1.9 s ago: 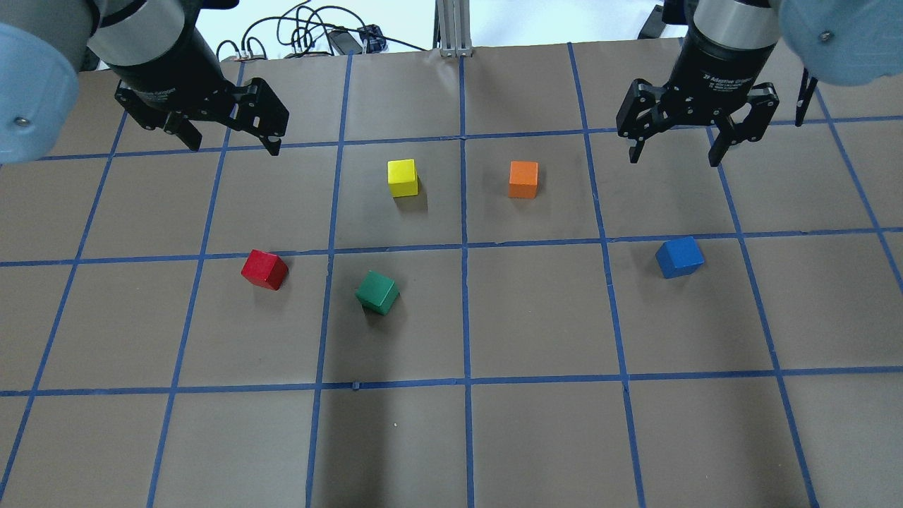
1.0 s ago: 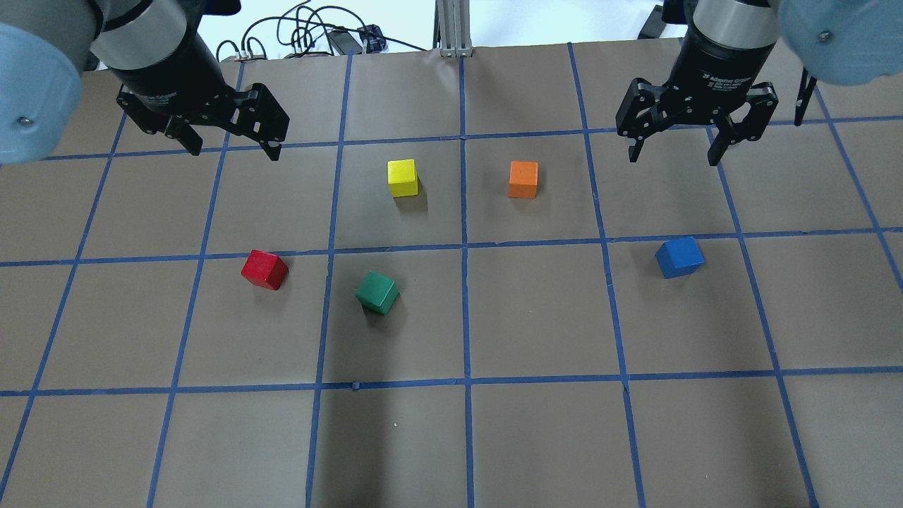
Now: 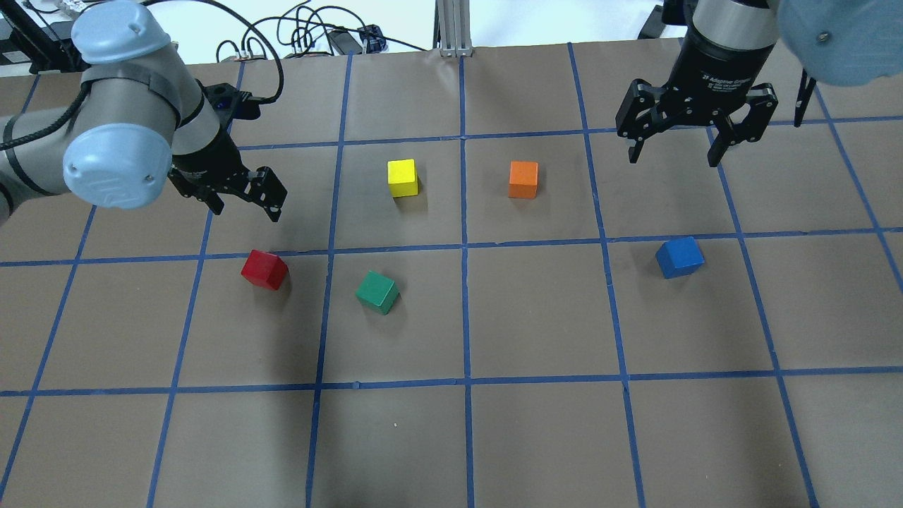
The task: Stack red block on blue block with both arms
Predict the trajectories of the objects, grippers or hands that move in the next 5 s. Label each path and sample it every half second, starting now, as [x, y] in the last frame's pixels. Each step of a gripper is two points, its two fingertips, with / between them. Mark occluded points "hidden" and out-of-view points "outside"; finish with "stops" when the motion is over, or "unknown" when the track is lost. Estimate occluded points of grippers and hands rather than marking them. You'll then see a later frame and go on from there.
red block: [264, 270] [263, 270] [263, 270] [270, 251] [295, 223] [375, 226] [442, 233] [460, 246] stops
robot's left gripper: [223, 211]/[276, 216] [229, 243]/[277, 249] [242, 267]/[287, 274] [253, 257]/[279, 261] [285, 211]/[314, 215] [382, 206]/[413, 206] [436, 235]/[466, 234] [446, 237]/[478, 237] [414, 189]/[467, 189] [300, 150]/[359, 158] [226, 156]/[293, 163]
robot's right gripper: [634, 159]/[707, 163] [634, 159]/[707, 163] [634, 158]/[707, 162] [634, 159]/[706, 163] [633, 158]/[705, 163] [633, 159]/[706, 163] [635, 158]/[707, 163] [638, 158]/[711, 162] [638, 157]/[710, 162] [630, 165]/[699, 170] [592, 162]/[654, 166]

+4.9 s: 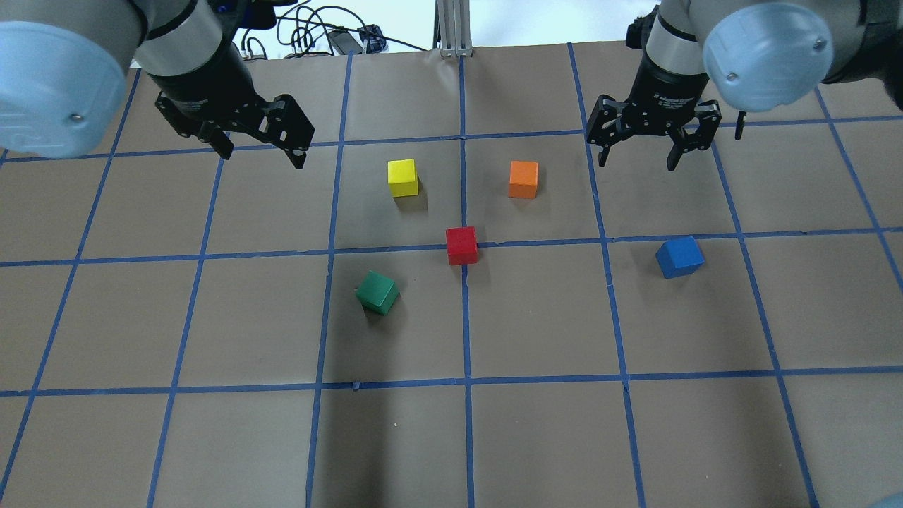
red block: [461, 246] [461, 246] [461, 246] [461, 246] [461, 246] [461, 246] [480, 239] [540, 217] [599, 194] [648, 194] [687, 213]
robot's left gripper: [233, 155]/[300, 162] [216, 159]/[283, 164] [208, 153]/[277, 157] stops
robot's right gripper: [602, 162]/[665, 167] [538, 172]/[597, 171] [485, 192]/[540, 194] [449, 215]/[501, 215] [435, 231]/[486, 229] [438, 247]/[488, 245] [449, 248]/[478, 247] [466, 222]/[496, 223] [564, 188]/[598, 190] [637, 189]/[672, 192] [675, 212]/[709, 212]

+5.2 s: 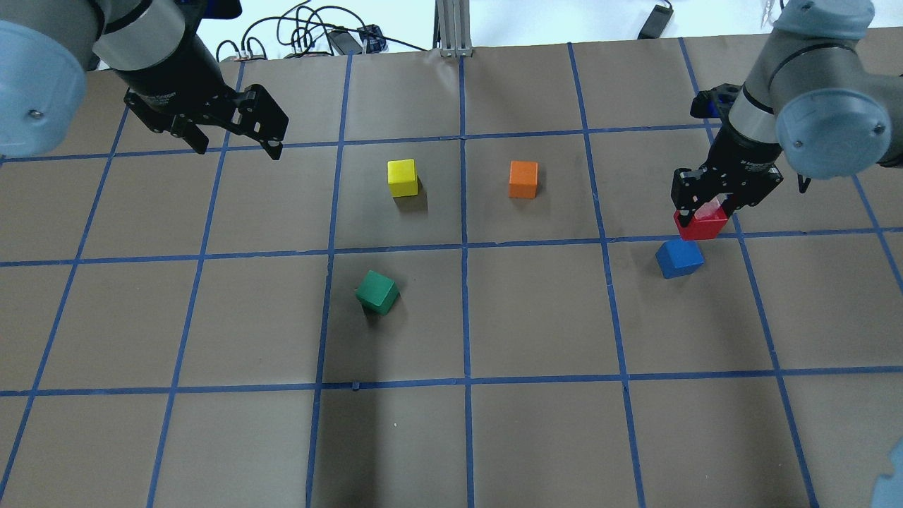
red block: [701, 220] [698, 230] [694, 235] [695, 240] stops
robot's right gripper: [682, 222]/[715, 220] [681, 234]/[711, 229] [678, 239]/[708, 234] [678, 242]/[708, 237] [682, 251]/[712, 245] [679, 250]/[709, 245] [679, 251]/[710, 246] [674, 249]/[719, 241] [685, 213]/[739, 203] [695, 160]/[758, 155] [659, 144]/[727, 139]

